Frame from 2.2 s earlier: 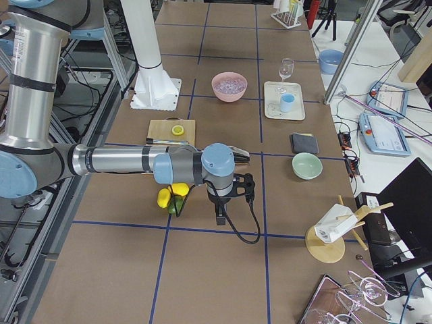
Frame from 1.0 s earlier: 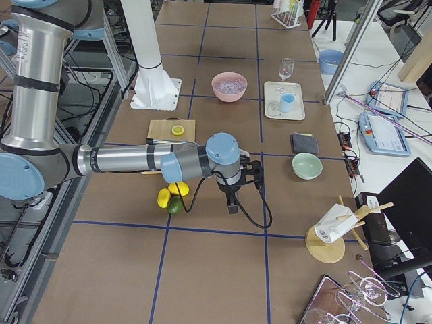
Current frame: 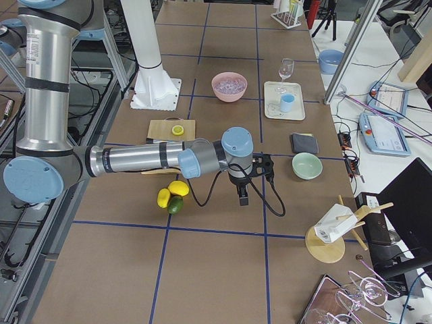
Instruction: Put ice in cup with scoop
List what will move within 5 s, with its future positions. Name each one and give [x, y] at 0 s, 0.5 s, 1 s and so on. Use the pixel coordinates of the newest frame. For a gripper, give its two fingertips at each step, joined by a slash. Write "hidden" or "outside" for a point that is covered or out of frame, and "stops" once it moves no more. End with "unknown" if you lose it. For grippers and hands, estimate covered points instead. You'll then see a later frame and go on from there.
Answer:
robot's left gripper: outside [268, 12]/[256, 16] [259, 36]/[245, 38] [248, 57]/[234, 57] [241, 70]/[228, 70] [237, 80]/[223, 79] stops
robot's right gripper: [240, 180]/[243, 202] [243, 174]/[248, 196] [242, 161]/[247, 181] [236, 149]/[238, 168] [228, 138]/[228, 154] [223, 134]/[222, 150] [222, 133]/[221, 149] [219, 134]/[216, 149] [214, 138]/[211, 152] [212, 144]/[209, 156] [210, 149]/[208, 156]

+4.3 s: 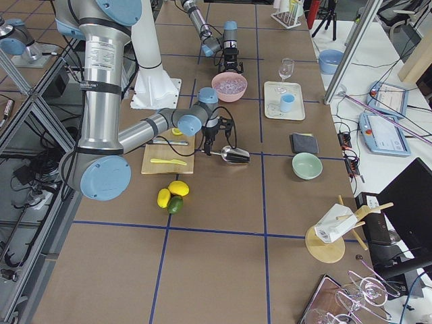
metal ice scoop: [231, 155] [231, 155] [230, 155] [231, 151] [231, 142] [231, 130] [231, 118] [225, 104] [217, 90] stops
robot's right gripper: [213, 141]/[209, 155] [210, 146]/[208, 157] [208, 151]/[207, 154] [208, 149]/[208, 152] [212, 145]/[213, 148] [214, 141]/[215, 143] [213, 129]/[215, 132] [208, 108]/[211, 110] [202, 94]/[205, 96] [202, 89]/[205, 90] [204, 87]/[207, 89]

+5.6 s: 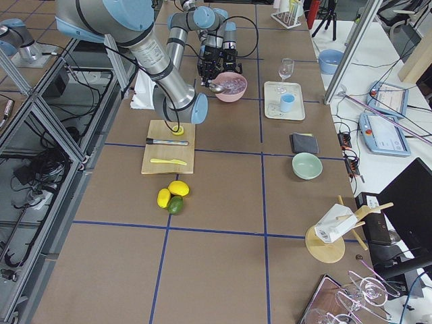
metal ice scoop: [215, 88] [216, 88] [217, 87] [218, 87] [220, 87] [223, 87] [224, 86] [227, 82] [230, 77] [243, 79] [257, 84]
robot's right gripper: [203, 87]/[206, 88] [204, 85]/[207, 86] [203, 87]/[206, 88] [205, 88]/[208, 88] [207, 90]/[210, 91] [209, 92]/[212, 93] [209, 94]/[212, 95] [209, 93]/[212, 94] [212, 88]/[214, 89] [224, 88]/[227, 90] [239, 94]/[241, 96]

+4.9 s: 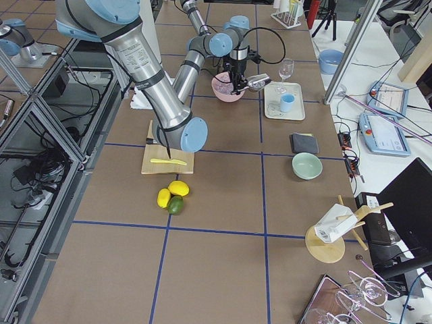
metal ice scoop: [255, 83] [263, 87] [271, 91] [278, 94] [279, 93] [279, 92] [279, 92] [279, 91] [279, 89] [277, 85] [262, 95]
robot's right gripper: [235, 93]/[238, 95] [252, 97]/[254, 99] [261, 101]/[264, 103] [261, 97]/[264, 99] [264, 93]/[267, 95] [265, 91]/[268, 93] [265, 91]/[268, 93] [265, 90]/[269, 92] [265, 88]/[269, 91] [259, 82]/[262, 85] [239, 88]/[240, 91]

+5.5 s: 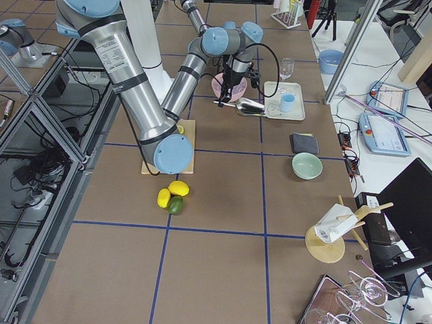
metal ice scoop: [246, 107] [239, 124] [232, 140] [225, 154] stops
robot's left gripper: [236, 81]/[222, 82] [236, 82]/[222, 82] [236, 82]/[222, 82] [236, 82]/[222, 82] [236, 82]/[222, 82] [236, 82]/[222, 82] [236, 82]/[222, 82] [236, 81]/[223, 81] [237, 79]/[223, 80] [245, 72]/[232, 74] [261, 54]/[248, 58]
robot's right gripper: [219, 104]/[219, 107] [208, 128]/[208, 131] [204, 144]/[203, 147] [202, 151]/[202, 154] [201, 153]/[201, 156] [204, 148]/[202, 158] [214, 139]/[212, 154] [227, 151]/[230, 167] [218, 181]/[224, 201] [202, 200]/[205, 223] [202, 201]/[204, 224]

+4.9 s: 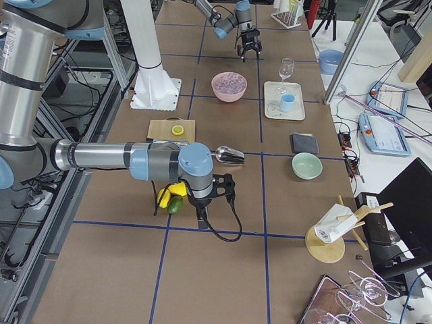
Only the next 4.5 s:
robot's left gripper: [257, 59]/[245, 62] [269, 32]/[258, 38] [270, 3]/[265, 9] outside outside outside outside stops

